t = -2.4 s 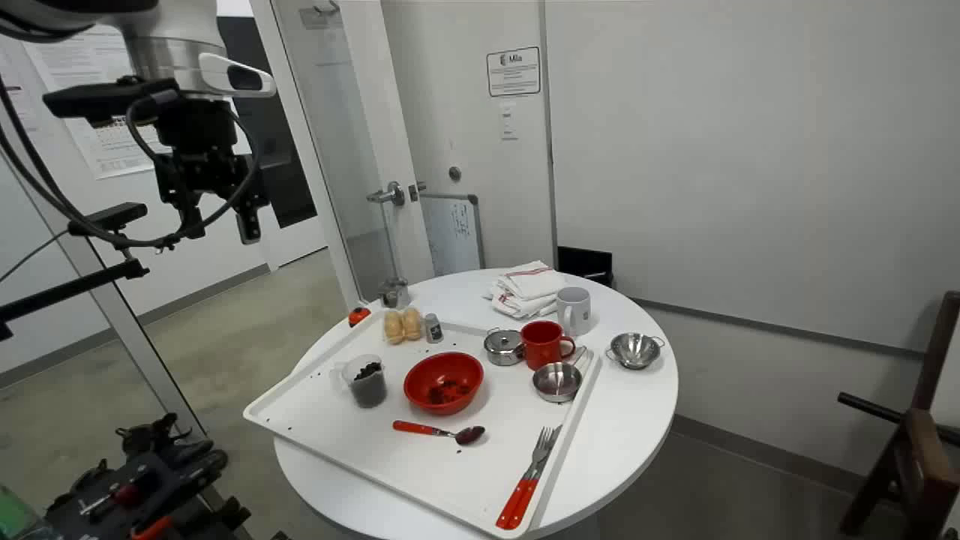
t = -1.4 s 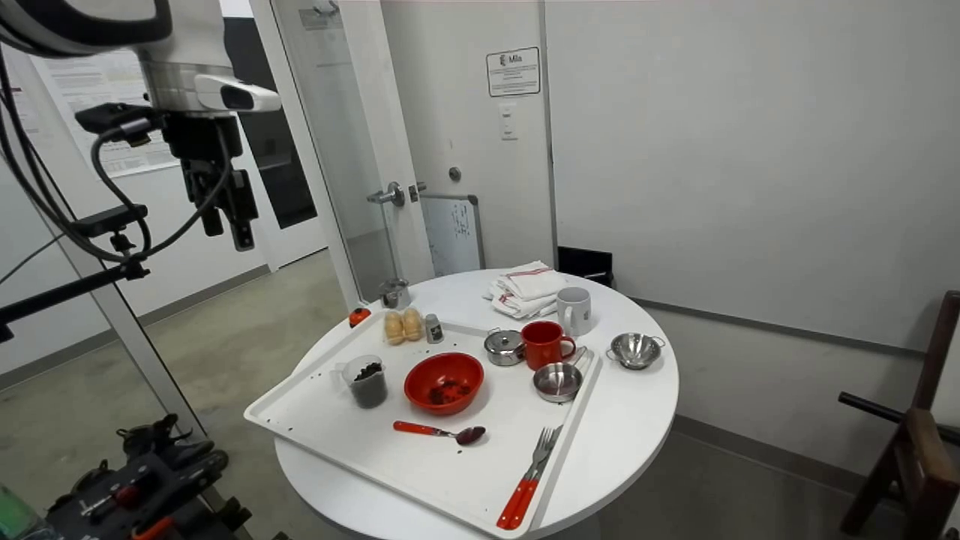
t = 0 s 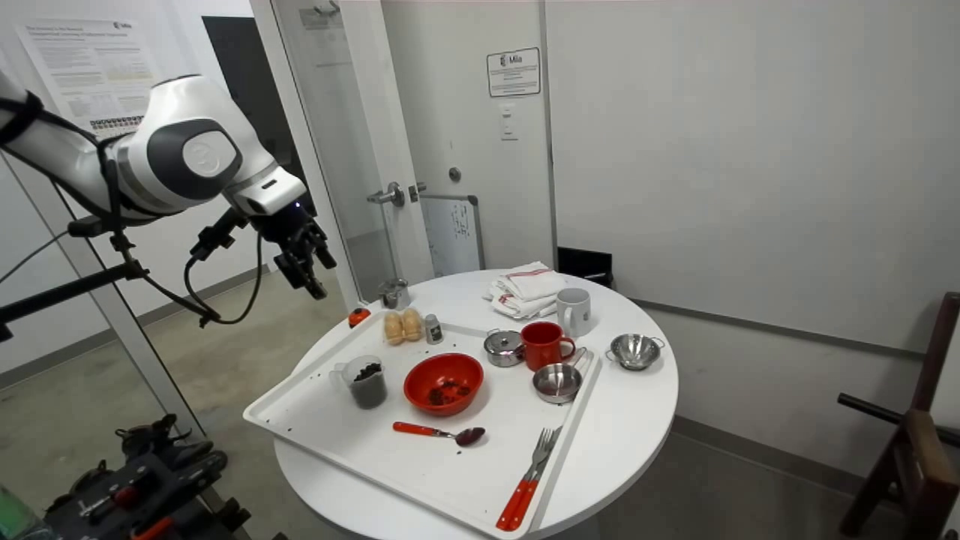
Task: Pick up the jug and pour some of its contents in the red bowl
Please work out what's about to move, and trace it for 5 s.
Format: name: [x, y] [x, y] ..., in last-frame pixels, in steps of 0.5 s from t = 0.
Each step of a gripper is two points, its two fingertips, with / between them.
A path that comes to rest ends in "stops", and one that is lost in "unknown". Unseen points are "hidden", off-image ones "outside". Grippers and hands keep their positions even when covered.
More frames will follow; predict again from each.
clear plastic jug with dark contents: [365, 381] [365, 381] [365, 381] [365, 381] [365, 381] [365, 381] [365, 381] [365, 381] [365, 381] [366, 380] [375, 363]
gripper: [324, 296]/[333, 268] [326, 299]/[335, 271] [328, 328]/[340, 302] [330, 345]/[341, 321] [331, 354]/[342, 332] [335, 359]/[350, 337] [333, 367]/[350, 346] [326, 377]/[343, 357] [329, 384]/[341, 370] [336, 380]/[341, 374] [346, 365]/[350, 359]

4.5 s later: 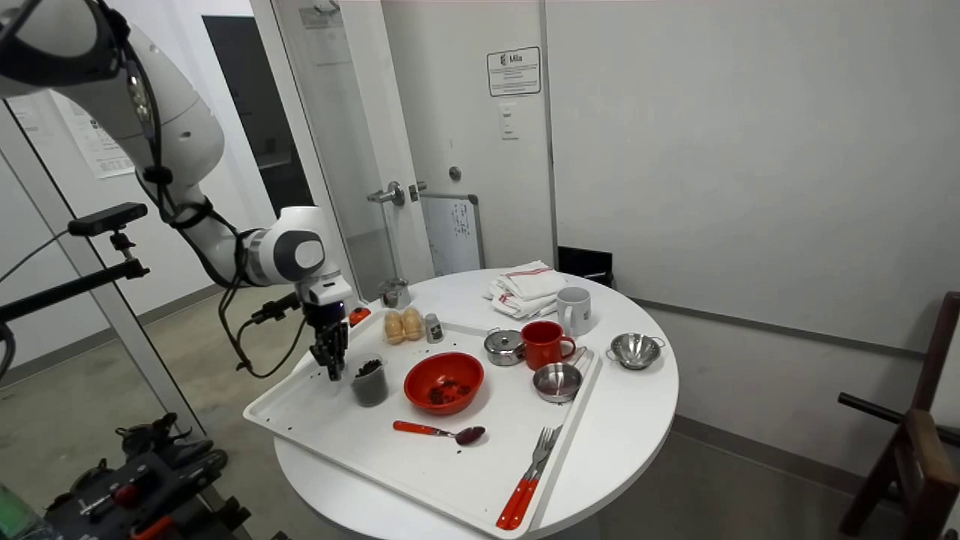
clear plastic jug with dark contents: [366, 380] [376, 361] [390, 327] [403, 318] [390, 325] [380, 335] [379, 337] [393, 323] [398, 313] [395, 307] [389, 304]
gripper: [336, 379]/[341, 373] [347, 363]/[351, 356] [363, 327]/[367, 321] [374, 312]/[379, 307] [362, 315]/[366, 309] [350, 327]/[353, 320] [350, 328]/[353, 322] [367, 311]/[371, 305] [378, 294]/[383, 288] [379, 287]/[384, 281] [377, 283]/[382, 277]

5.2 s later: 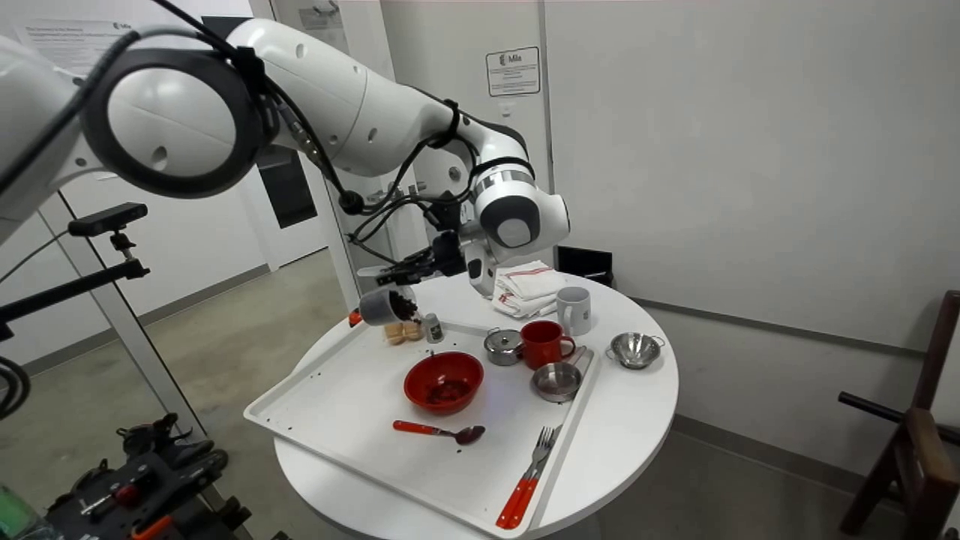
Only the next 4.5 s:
clear plastic jug with dark contents: [387, 303] [394, 307] [402, 311] [399, 320] [398, 327] [401, 335] [396, 351] [385, 371] stops
gripper: [375, 281]/[380, 276] [375, 279]/[379, 273] [388, 287]/[393, 282] [381, 303]/[385, 299] [371, 315]/[375, 311] [380, 329]/[382, 324] [365, 355]/[367, 350] [353, 378]/[358, 366] [344, 375]/[351, 356] [343, 356]/[334, 338]

